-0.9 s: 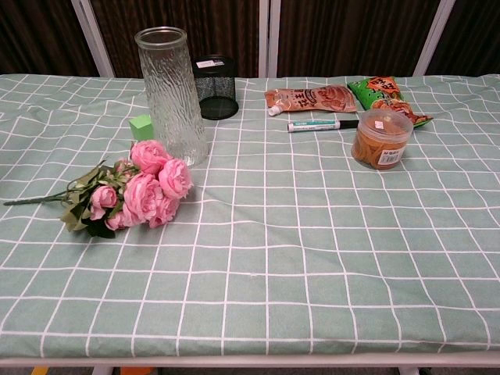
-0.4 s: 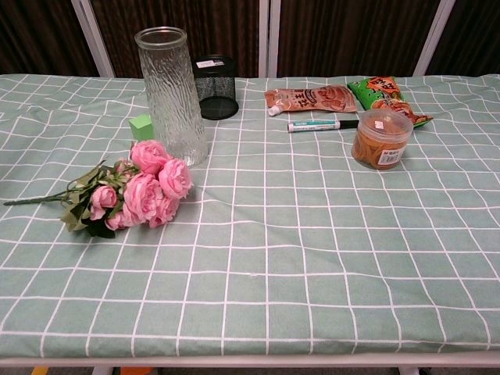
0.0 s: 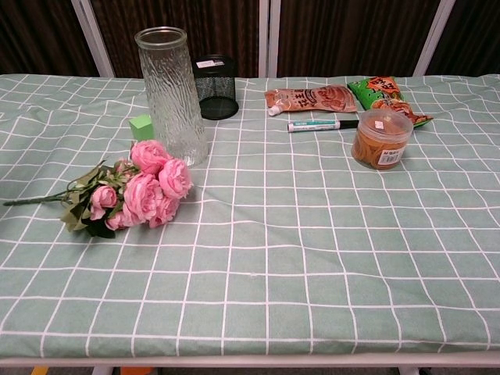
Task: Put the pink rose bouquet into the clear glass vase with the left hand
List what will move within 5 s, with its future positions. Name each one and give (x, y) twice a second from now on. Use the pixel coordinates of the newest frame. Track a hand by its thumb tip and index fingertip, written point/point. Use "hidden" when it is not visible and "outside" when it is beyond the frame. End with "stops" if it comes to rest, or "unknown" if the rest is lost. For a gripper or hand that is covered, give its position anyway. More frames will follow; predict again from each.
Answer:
pink rose bouquet: (119, 191) (119, 191) (119, 191) (119, 192) (119, 194) (109, 195) (86, 183) (42, 126) (8, 31) hidden hidden
five-fingered robot hand: outside (70, 206)/(111, 108) (110, 218)/(149, 129) (138, 229)/(178, 147) (145, 231)/(184, 157) (144, 219)/(173, 161) (132, 193)/(149, 148) (102, 157)/(116, 114) outside outside outside

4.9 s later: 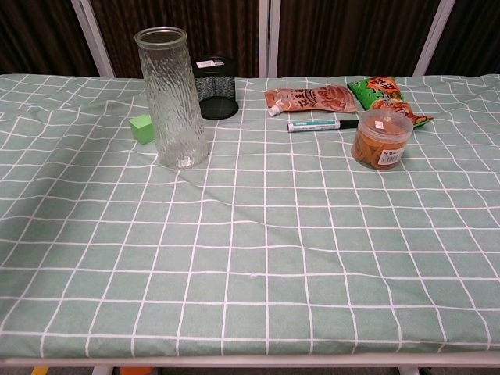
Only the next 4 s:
pink rose bouquet: hidden hidden (155, 2) (162, 10) (158, 10) (165, 13) (169, 15) stops

